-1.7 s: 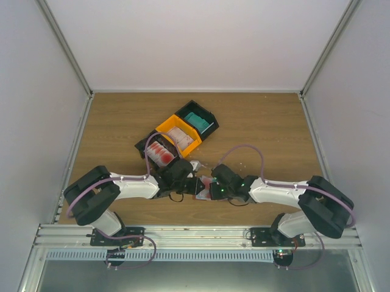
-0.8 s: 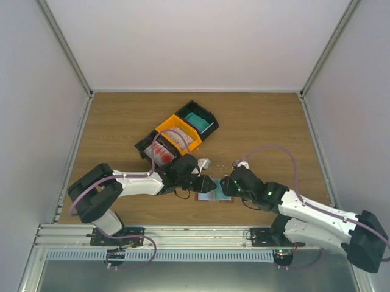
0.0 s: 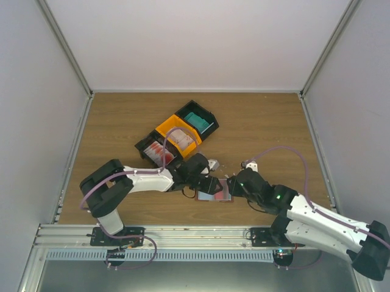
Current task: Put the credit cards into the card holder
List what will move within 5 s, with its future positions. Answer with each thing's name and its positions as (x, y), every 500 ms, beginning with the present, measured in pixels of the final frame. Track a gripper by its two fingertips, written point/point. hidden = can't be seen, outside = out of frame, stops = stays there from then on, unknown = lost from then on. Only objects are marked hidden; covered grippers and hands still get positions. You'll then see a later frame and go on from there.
red and white credit card: (161, 155) hidden hidden hidden hidden hidden hidden (194, 157) (192, 166) (191, 176) (200, 182)
robot's left gripper: (214, 186)/(222, 189) (191, 159)/(206, 165) (168, 160)/(178, 165) (170, 161)/(174, 163) (169, 158)/(170, 158) (170, 144)/(171, 144) (187, 153)/(187, 153) (189, 154)/(191, 154) (190, 161)/(190, 161) (187, 179)/(188, 179) (197, 181)/(198, 181)
robot's right gripper: (228, 180)/(237, 181) (223, 180)/(234, 181) (220, 181)/(231, 181) (219, 180)/(230, 181) (219, 180)/(231, 180) (210, 173)/(222, 173) (197, 164)/(202, 161) (195, 160)/(195, 160) (197, 165)/(199, 164) (221, 182)/(232, 183) (226, 195)/(238, 194)

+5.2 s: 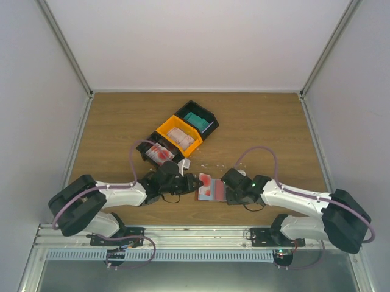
red and white credit card: (205, 184) (208, 183) (207, 184) (209, 185) (211, 186) (210, 188) (213, 189) (217, 189) (222, 189) stops
robot's left gripper: (202, 183)/(202, 183) (206, 182)/(206, 182) (205, 183)/(205, 183) (205, 183)/(206, 183) (208, 186)/(209, 185) (207, 188)/(207, 188) (210, 188)/(210, 188) (214, 188)/(215, 188) (218, 189)/(220, 188) (214, 189)/(222, 188) (215, 189)/(221, 190)

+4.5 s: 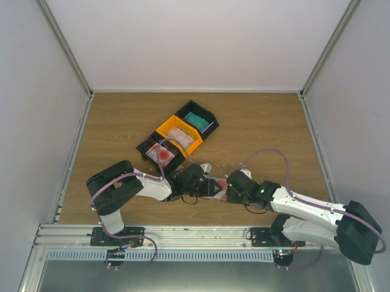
robot's left gripper: (214, 189)/(222, 189) (215, 189)/(221, 190) (219, 190)/(225, 192) (218, 189)/(228, 193) (207, 173)/(221, 179) (180, 147)/(199, 155) (193, 128)/(206, 133) (208, 119)/(221, 125) (205, 124)/(217, 131) (207, 128)/(217, 135) (208, 130)/(215, 135)
robot's right gripper: (227, 193)/(239, 194) (226, 195)/(238, 196) (225, 196)/(238, 197) (229, 195)/(243, 197) (228, 183)/(245, 185) (222, 169)/(241, 170) (227, 157)/(245, 159) (224, 163)/(241, 165) (225, 166)/(242, 168) stops

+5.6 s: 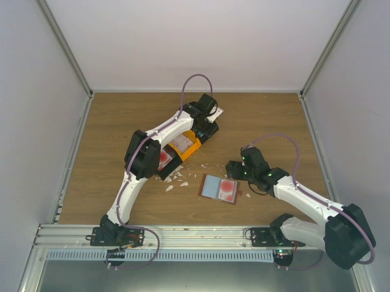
teal credit card: (199, 128) (199, 128) (199, 128) (199, 128) hidden (200, 130) (200, 130) (200, 130) (201, 131) (203, 128) (207, 115)
robot's left gripper: (209, 129)/(215, 133) (210, 130)/(214, 132) (211, 129)/(211, 129) (206, 126)/(214, 131) (205, 129)/(214, 135) (210, 132)/(214, 135) (210, 132)/(213, 134) (211, 132)/(213, 133) (210, 132)/(211, 133) (207, 122)/(208, 122) (207, 110)/(207, 110)
robot's right gripper: (227, 167)/(244, 169) (227, 167)/(244, 169) (227, 167)/(244, 169) (227, 166)/(245, 169) (227, 167)/(245, 169) (227, 167)/(245, 169) (227, 167)/(245, 169) (227, 167)/(245, 169) (227, 167)/(245, 169) (226, 162)/(243, 164) (217, 143)/(228, 143)

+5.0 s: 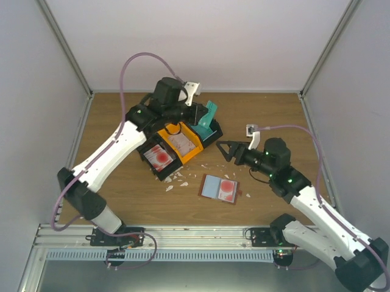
teal credit card: (208, 114) (212, 133) (219, 150) (225, 171) (226, 190) (224, 191) (223, 190) (221, 190) (219, 189) (216, 188) (212, 187)
robot's left gripper: (207, 111)/(208, 111) (213, 134)/(213, 134) (208, 141)/(211, 140) (193, 175)/(201, 175) (194, 184)/(201, 186) (194, 184)/(202, 185) (196, 183)/(202, 184) stops
robot's right gripper: (217, 142)/(228, 143) (218, 142)/(221, 142) (220, 148)/(220, 148) (229, 177)/(229, 177) (227, 193)/(228, 193) (226, 191)/(226, 191) (226, 191)/(226, 191) (223, 190)/(223, 190) (222, 189)/(222, 190) (220, 189)/(220, 189) (215, 188)/(215, 188)

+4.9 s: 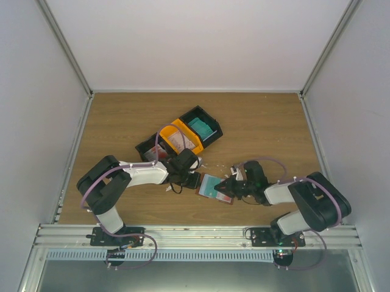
robot's right gripper: (215, 188)/(215, 188) (212, 187)/(212, 187) (213, 186)/(213, 186) (212, 183)/(215, 186) (219, 176)/(227, 182) (217, 182)/(225, 185) (212, 184)/(219, 187) (226, 177)/(235, 181) (241, 187)/(248, 191) (238, 187)/(241, 189) (238, 186)/(239, 186)

